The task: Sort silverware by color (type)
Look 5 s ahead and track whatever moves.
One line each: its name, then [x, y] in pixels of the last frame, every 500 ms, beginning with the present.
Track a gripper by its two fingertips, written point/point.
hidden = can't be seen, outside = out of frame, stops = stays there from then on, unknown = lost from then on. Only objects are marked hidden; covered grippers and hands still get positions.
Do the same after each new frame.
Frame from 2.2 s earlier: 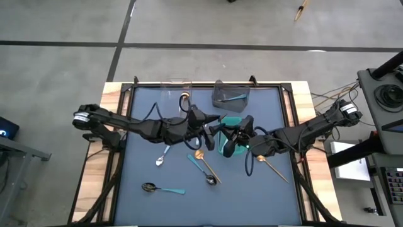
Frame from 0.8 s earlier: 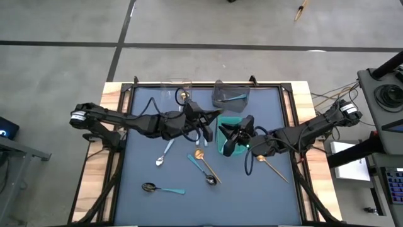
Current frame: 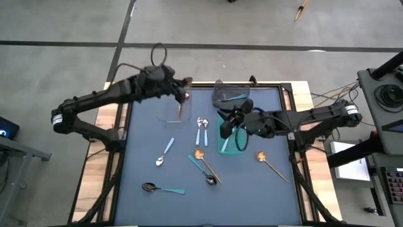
gold spoon: [184, 94] [176, 80] [176, 78] [179, 81] [176, 90] [173, 96] [172, 99] [172, 99] [173, 101] stops
robot's left gripper: [186, 82]/[186, 82] [179, 70]/[179, 70] [179, 70]/[179, 70] [179, 72]/[179, 72] [177, 80]/[177, 80] [174, 87]/[174, 87] [173, 87]/[173, 87] [172, 87]/[172, 87] [174, 88]/[174, 88] stops
robot's right gripper: [218, 111]/[219, 109] [217, 100]/[219, 99] [222, 84]/[223, 83] [226, 65]/[228, 64] [216, 63]/[218, 62] [210, 63]/[211, 62] stops

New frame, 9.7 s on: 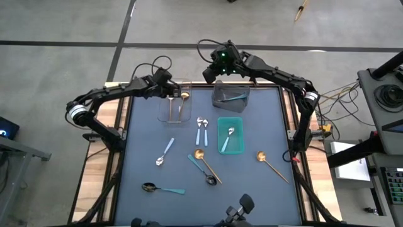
robot's left gripper: [170, 92]/[174, 92] [171, 81]/[175, 82] [170, 90]/[173, 92] [165, 108]/[167, 111] [166, 136]/[168, 140] [168, 149]/[169, 152] [167, 142]/[169, 146] [163, 139]/[165, 143] [163, 144]/[166, 149] [165, 141]/[168, 147] [166, 147]/[170, 152]
robot's right gripper: [208, 68]/[209, 66] [212, 67]/[214, 66] [212, 75]/[214, 74] [207, 90]/[208, 89] [199, 117]/[200, 116] [197, 128]/[198, 126] [190, 127]/[191, 125] [182, 127]/[183, 125] [187, 129]/[188, 126] stops

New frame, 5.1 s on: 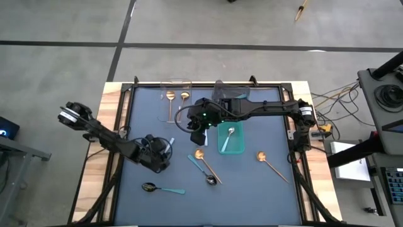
silver spoon with light blue handle: [165, 153] [165, 152] [165, 151] [169, 149] [177, 146] [179, 146] [179, 145] [180, 139] [183, 123] [192, 103] [186, 78]
robot's left gripper: [166, 147]/[169, 152] [166, 148]/[168, 151] [166, 151]/[166, 151] [171, 149]/[171, 149] [175, 146]/[175, 146] [177, 145]/[177, 145] [178, 144]/[178, 145] [178, 141]/[178, 143] [172, 119]/[174, 126] [156, 87]/[161, 94] [162, 77]/[166, 84]
robot's right gripper: [188, 127]/[188, 125] [188, 129]/[188, 127] [188, 130]/[188, 128] [186, 137]/[186, 135] [186, 146]/[186, 142] [182, 150]/[184, 143] [182, 150]/[184, 144] [183, 147]/[183, 146] [194, 132]/[194, 131] [194, 107]/[194, 106] [193, 85]/[193, 84]

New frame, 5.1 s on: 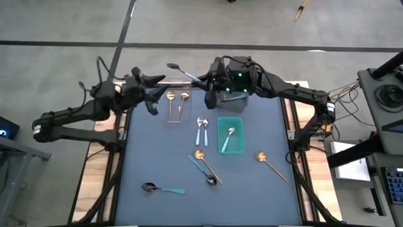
silver spoon with light blue handle: [184, 73] [203, 74] [217, 82] [216, 93] [215, 94] [215, 96] [215, 98] stops
robot's left gripper: [167, 77]/[170, 84] [178, 76]/[181, 83] [184, 75]/[187, 82] [192, 80]/[194, 86] [202, 86]/[203, 91] [208, 86]/[207, 91] [213, 84]/[213, 88] [214, 86]/[214, 86] stops
robot's right gripper: [192, 82]/[193, 81] [203, 79]/[203, 78] [217, 93]/[217, 92] [216, 106]/[216, 106] [216, 105]/[216, 104] [215, 107]/[215, 106] [214, 109]/[215, 108] [214, 111]/[215, 109] [215, 110]/[218, 105] [219, 104]/[224, 99] [209, 102]/[215, 96]

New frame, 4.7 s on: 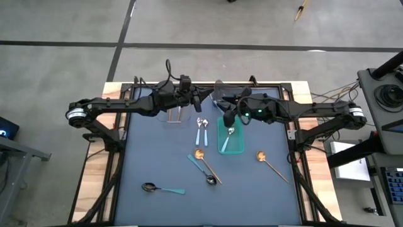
silver spoon with light blue handle: [213, 100] [214, 100] [218, 105] [222, 109] [226, 119] [228, 131] [229, 136] [228, 135] [226, 136] [224, 136] [222, 137]
robot's left gripper: [214, 89]/[214, 89] [214, 90]/[214, 90] [214, 90]/[214, 90] [208, 83]/[210, 86] [184, 66]/[189, 72] [168, 64]/[175, 70] [165, 65]/[172, 70] stops
robot's right gripper: [216, 104]/[221, 98] [207, 102]/[212, 97] [210, 100]/[211, 99] [214, 104]/[214, 103] [219, 112]/[219, 112] [226, 128]/[226, 128] [225, 135]/[225, 135] [225, 132]/[225, 132] [223, 133]/[223, 133] stops

